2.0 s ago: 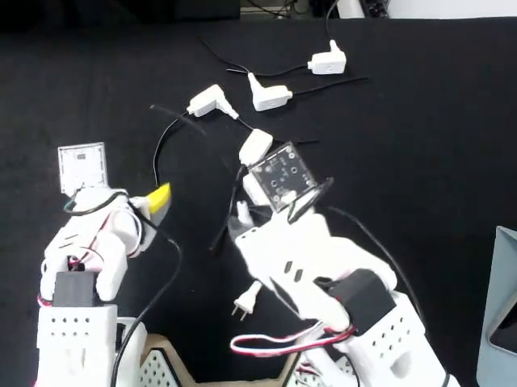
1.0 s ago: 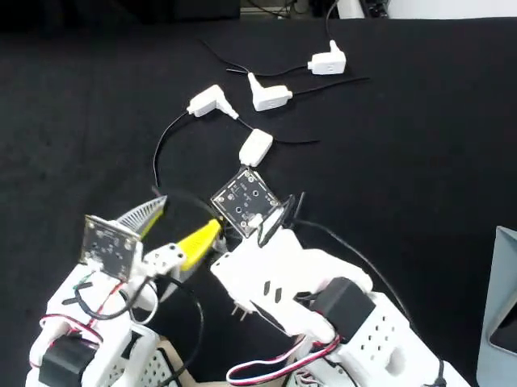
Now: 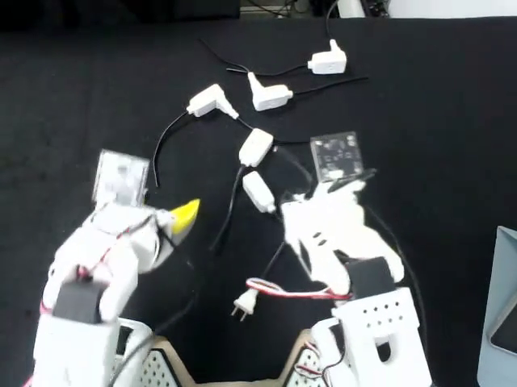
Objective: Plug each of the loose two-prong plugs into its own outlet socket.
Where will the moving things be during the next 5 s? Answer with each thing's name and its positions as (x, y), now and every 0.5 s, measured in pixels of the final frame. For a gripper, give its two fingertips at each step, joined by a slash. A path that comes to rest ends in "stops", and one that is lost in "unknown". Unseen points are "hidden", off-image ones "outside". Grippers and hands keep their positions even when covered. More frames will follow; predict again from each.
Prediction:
white outlet socket with black cord: (258, 192) (258, 192) (258, 192) (255, 197) (252, 202) (249, 207) (246, 212) (243, 211) (240, 201) (236, 190) (233, 186)
white two-prong plug with black cord: (302, 206) (336, 198) (343, 198) (350, 198) (357, 198) stops
left gripper: (200, 200)/(145, 190) (238, 175)/(188, 164) (263, 177)/(220, 173) (267, 183)/(227, 185) (271, 190)/(235, 196) (266, 200)/(236, 203) (261, 209)/(237, 211) (255, 210)/(234, 210) (245, 198)/(225, 198) (236, 187)/(215, 186) (238, 184)/(218, 182)
right gripper: (290, 203)/(310, 201) (325, 190)/(346, 193) (331, 189)/(352, 193) (339, 189)/(359, 194) (347, 189)/(366, 195) stops

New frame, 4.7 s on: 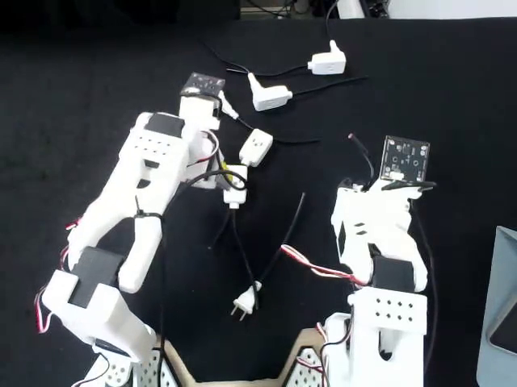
white outlet socket with black cord: (235, 186) (232, 185) (227, 177) (220, 173) hidden hidden hidden hidden (192, 181) stops
left gripper: (232, 182)/(212, 181) (242, 186)/(222, 183) (241, 178)/(223, 174) (206, 163)/(189, 155) (155, 149)/(141, 135) (153, 163)/(139, 149) (166, 202)/(153, 188) (171, 223)/(152, 202) (172, 212)/(143, 188) (178, 185)/(147, 166) (197, 186)/(166, 168)

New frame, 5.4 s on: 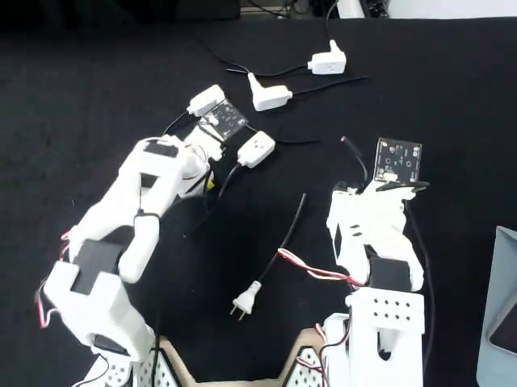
white outlet socket with black cord: (192, 181) (189, 183) (186, 199) (203, 234) (197, 230) (194, 228) (204, 237) (214, 245) stops
white two-prong plug with black cord: (351, 202) (351, 202) (351, 202) (351, 202) (351, 202) (351, 202) (348, 202) (330, 206) (292, 216) (254, 226) (238, 229)
left gripper: (212, 187)/(182, 170) (202, 189)/(181, 175) (198, 201)/(180, 189) (216, 236)/(196, 223) (204, 221)/(185, 212) (202, 225)/(183, 213) (217, 244)/(193, 227) (216, 250)/(188, 234) (192, 247)/(158, 236) (169, 244)/(129, 238) (159, 243)/(117, 239)
right gripper: (341, 193)/(360, 198) (341, 193)/(360, 198) (341, 193)/(360, 198) (341, 193)/(360, 198) (341, 193)/(360, 198) (341, 193)/(360, 198) (338, 193)/(357, 198) (319, 199)/(338, 202) (281, 214)/(299, 211) (243, 229)/(260, 220) (227, 234)/(244, 223)

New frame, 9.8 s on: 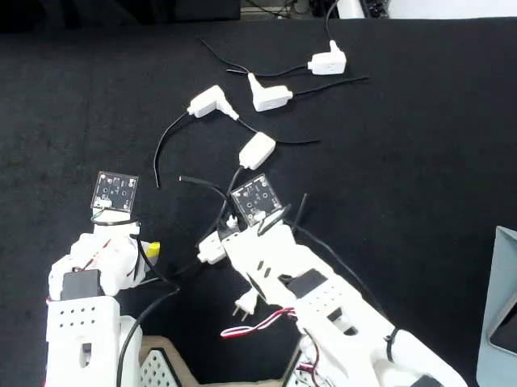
white outlet socket with black cord: (216, 246) (217, 247) (219, 249) (219, 250) (218, 251) (218, 250) (221, 248) (223, 248) (223, 253) hidden hidden
white two-prong plug with black cord: (233, 229) (233, 232) (233, 235) (235, 238) (234, 240) (233, 237) (234, 236) (233, 234) (228, 225) (226, 214) (196, 162)
left gripper: (159, 245)/(118, 241) (159, 245)/(118, 241) (159, 245)/(118, 241) (159, 245)/(118, 241) (160, 245)/(118, 241) (162, 243)/(118, 239) (195, 259)/(155, 241) (222, 271)/(187, 244) (231, 270)/(203, 247) (232, 262)/(211, 244) (209, 211)/(189, 195)
right gripper: (224, 234)/(241, 223) (224, 236)/(241, 226) (225, 238)/(242, 229) (225, 239)/(244, 229) (224, 238)/(245, 227) (221, 228)/(250, 217) (263, 212)/(294, 205) (297, 199)/(331, 195) (300, 196)/(332, 193) stops

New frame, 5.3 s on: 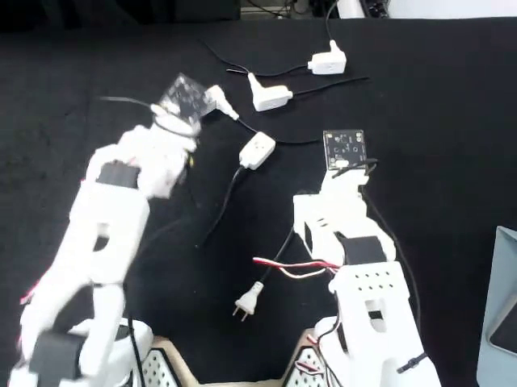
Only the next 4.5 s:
white two-prong plug with black cord: (165, 115) hidden hidden hidden hidden (153, 114) stops
white two-prong plug with black cord: (249, 300) (249, 300) (249, 300) (249, 299) (249, 299) (249, 298) (247, 259) (238, 222) (234, 199) (235, 201)
left gripper: (189, 165)/(168, 151) (184, 133)/(149, 123) (205, 168)/(168, 157) (222, 213)/(192, 202) (240, 257)/(216, 246) (257, 302)/(241, 290) (264, 258)/(251, 248) (258, 216)/(246, 209) (261, 189)/(239, 184) (275, 181)/(238, 177)
right gripper: (301, 197)/(332, 194) (301, 197)/(332, 194) (301, 197)/(332, 194) (312, 197)/(344, 197) (324, 197)/(356, 199) (335, 198)/(368, 202) stops

